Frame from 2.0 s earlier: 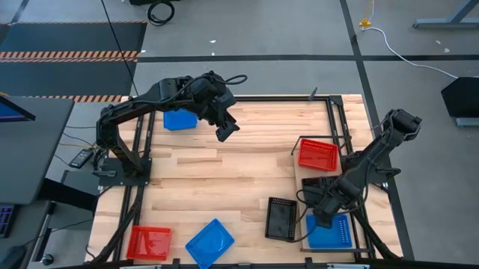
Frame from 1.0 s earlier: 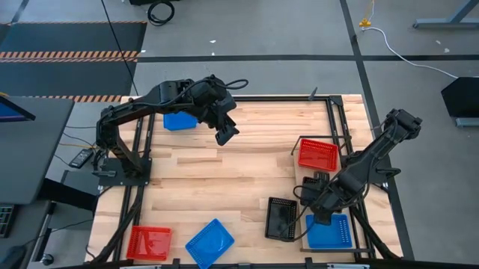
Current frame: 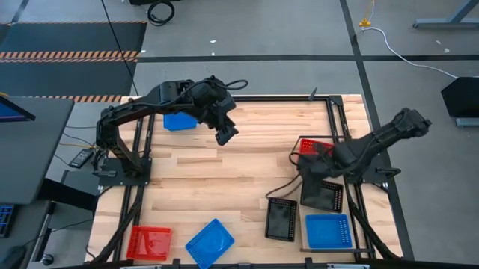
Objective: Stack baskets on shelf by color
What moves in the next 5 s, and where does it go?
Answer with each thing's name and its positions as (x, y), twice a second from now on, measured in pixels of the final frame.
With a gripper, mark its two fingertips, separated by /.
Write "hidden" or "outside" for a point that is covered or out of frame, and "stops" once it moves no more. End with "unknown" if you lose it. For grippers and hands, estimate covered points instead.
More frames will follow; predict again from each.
blue plastic basket: (180, 117) (180, 117) (180, 117) (180, 117) (180, 117) (180, 117) (180, 118) (187, 121) (205, 129) (224, 137) (232, 154)
robot's left gripper: (234, 127)/(238, 134) (210, 130)/(212, 138) (195, 130)/(199, 136) (178, 126)/(181, 132) (181, 129)/(183, 134) (182, 128)/(183, 130) (181, 121)/(184, 130) (185, 133)/(185, 134) (213, 136)/(213, 137) (226, 150)/(226, 150) (231, 160)/(231, 162)
robot's right gripper: (304, 175)/(306, 168) (275, 174)/(277, 168) (270, 159)/(275, 156) (264, 144)/(269, 143) (265, 137)/(270, 138) (265, 137)/(269, 137) (264, 139)/(269, 139) (264, 140)/(268, 140) (263, 139)/(268, 139) (261, 137)/(266, 137) (258, 149)/(263, 149)

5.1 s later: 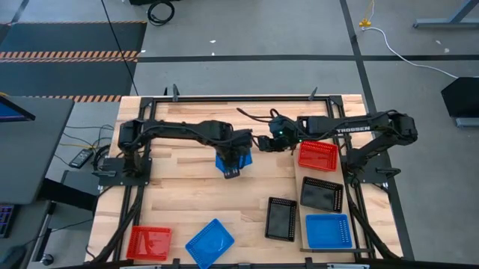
blue plastic basket: (234, 158) (242, 170) (242, 174) (242, 174) (241, 173) (262, 178) (282, 183) (304, 194) (326, 209) (330, 218) (334, 227)
robot's left gripper: (233, 162)/(234, 164) (231, 160)/(233, 169) (226, 139)/(228, 148) (216, 125)/(219, 134) (214, 130)/(217, 139) (214, 131)/(217, 139) (217, 126)/(221, 133) (217, 123)/(221, 131) stops
robot's right gripper: (259, 150)/(264, 150) (261, 152)/(266, 152) (268, 172)/(274, 172) (258, 176)/(264, 176) (253, 176)/(258, 176) (251, 177)/(252, 177) (278, 177)/(278, 177) (321, 199)/(321, 199) (343, 207)/(343, 207) (346, 214)/(347, 214) (354, 218)/(355, 217)

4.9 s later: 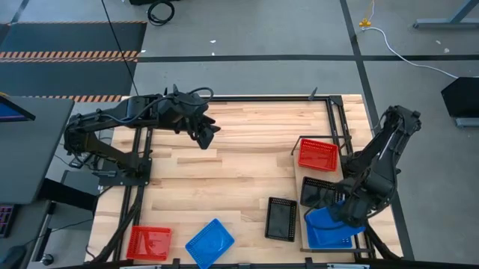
black plastic basket: (281, 219) (281, 219) (281, 219) (281, 219) (281, 219) (282, 216) (286, 204) (290, 191) (297, 182) (316, 188) (320, 191)
robot's left gripper: (215, 122)/(220, 128) (215, 122)/(220, 129) (212, 129)/(216, 137) (191, 148)/(197, 155) (191, 161)/(198, 167) (193, 161)/(200, 166) (194, 157)/(200, 163) (196, 144)/(202, 151) (208, 122)/(213, 130) (214, 118)/(219, 127) (215, 122)/(219, 131)
robot's right gripper: (355, 217)/(355, 216) (348, 219)/(354, 218) (326, 208)/(334, 206) (291, 193)/(295, 186) (277, 197)/(277, 189) (272, 202)/(271, 194) (273, 203)/(273, 197) (271, 184)/(271, 184) (311, 169)/(311, 169) (339, 182)/(339, 182) (343, 185)/(344, 185)

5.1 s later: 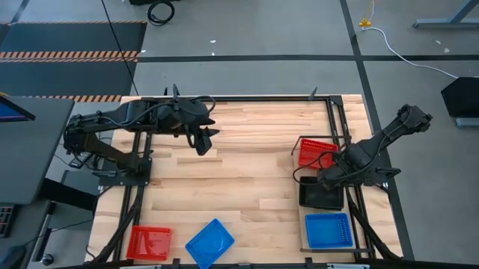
robot's left gripper: (215, 123)/(219, 131) (215, 123)/(219, 131) (215, 123)/(220, 130) (216, 126)/(220, 133) (215, 126)/(220, 133) (214, 126)/(219, 133) (188, 146)/(194, 152) (174, 172)/(183, 175) (172, 223)/(182, 225) (165, 238)/(174, 240) (168, 245)/(177, 247)
robot's right gripper: (341, 186)/(342, 186) (338, 181)/(347, 181) (335, 183)/(344, 183) (337, 187)/(347, 186) (332, 188)/(341, 187) (342, 180)/(352, 179) (331, 176)/(340, 174) (317, 171)/(325, 169) (304, 176)/(310, 171) (304, 181)/(308, 176) (305, 184)/(310, 178)

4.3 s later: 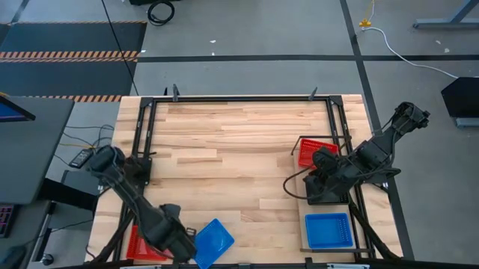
red plastic basket: (149, 243) (149, 243) (149, 243) (150, 242) (158, 232) (186, 194) (209, 184) (232, 173) (239, 167) (249, 168) (273, 166)
robot's left gripper: (163, 235)/(173, 237) (170, 247)/(179, 248) (169, 248)/(178, 251) (162, 241)/(171, 243) (177, 230)/(179, 230) (203, 196)/(203, 196) (220, 180)/(220, 180) (222, 185)/(222, 185) (223, 182)/(223, 182) (231, 178)/(229, 180) (232, 157)/(229, 165)
robot's right gripper: (304, 180)/(309, 175) (304, 182)/(309, 176) (304, 182)/(308, 176) (303, 180)/(308, 175) (301, 175)/(306, 171) (296, 168)/(303, 166) (286, 155)/(293, 155) (255, 159)/(262, 158) (249, 166)/(256, 164) (255, 160)/(256, 160) (285, 158)/(285, 158)

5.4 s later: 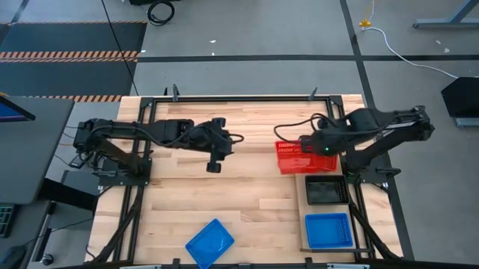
red plastic basket: (298, 157) (309, 167) (322, 163) (321, 157) (321, 153) (320, 154) (319, 155) (319, 155) (319, 157) stops
robot's left gripper: (234, 144)/(233, 152) (234, 147)/(234, 155) (230, 155)/(230, 163) (232, 155)/(232, 162) (236, 157)/(237, 164) (237, 157)/(239, 164) (237, 160)/(238, 167) stops
robot's right gripper: (315, 153)/(315, 153) (326, 166)/(327, 166) (336, 163)/(337, 163) (338, 156)/(339, 156) (337, 150)/(337, 150) (336, 152)/(338, 152) (336, 157)/(340, 158) (336, 160)/(340, 161) (335, 162)/(339, 161) (334, 163)/(337, 162) (338, 162)/(342, 161)

